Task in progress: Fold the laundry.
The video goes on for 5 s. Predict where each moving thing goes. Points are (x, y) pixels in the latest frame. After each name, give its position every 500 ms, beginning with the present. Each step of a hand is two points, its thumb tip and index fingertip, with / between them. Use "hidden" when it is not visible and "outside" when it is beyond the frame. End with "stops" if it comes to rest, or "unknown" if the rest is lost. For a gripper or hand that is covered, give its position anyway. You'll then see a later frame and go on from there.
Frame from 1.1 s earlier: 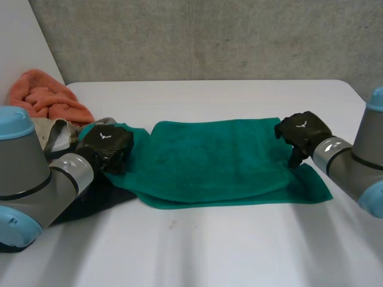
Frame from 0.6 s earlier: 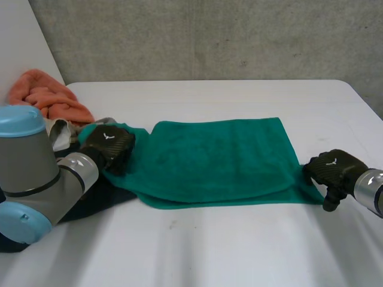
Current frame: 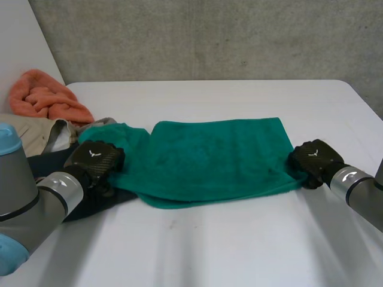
green towel: (197, 162) (205, 155) (218, 152) (239, 39) (225, 128) (228, 146) (230, 146) (231, 148) (233, 161) (235, 174) (236, 179)
left black-gloved robot hand: (108, 193)/(119, 171) (119, 163)/(129, 152) (137, 131)/(143, 111) outside (146, 136)/(156, 117) (142, 173)/(157, 149) (141, 192)/(157, 170) (140, 187)/(154, 166) (135, 204)/(151, 178) (130, 221)/(147, 191) (125, 224)/(141, 194)
right black-gloved robot hand: (309, 185)/(293, 168) (327, 167)/(315, 154) (381, 115)/(368, 100) outside (344, 117)/(336, 103) (331, 150)/(325, 138) (331, 153)/(324, 141) (335, 156)/(327, 145) (347, 165)/(336, 153) (359, 173)/(345, 161) (367, 180)/(352, 168)

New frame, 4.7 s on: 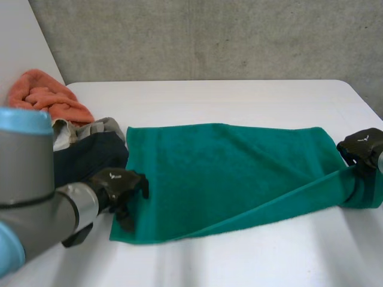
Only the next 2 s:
left black-gloved robot hand: (129, 228)/(145, 196) (122, 221)/(139, 193) (116, 214)/(132, 190) (110, 207)/(126, 187) (125, 248)/(146, 209)
right black-gloved robot hand: (364, 176)/(349, 164) (369, 183)/(354, 171) (374, 190)/(360, 177) (379, 197)/(365, 184) (370, 174)/(357, 161)

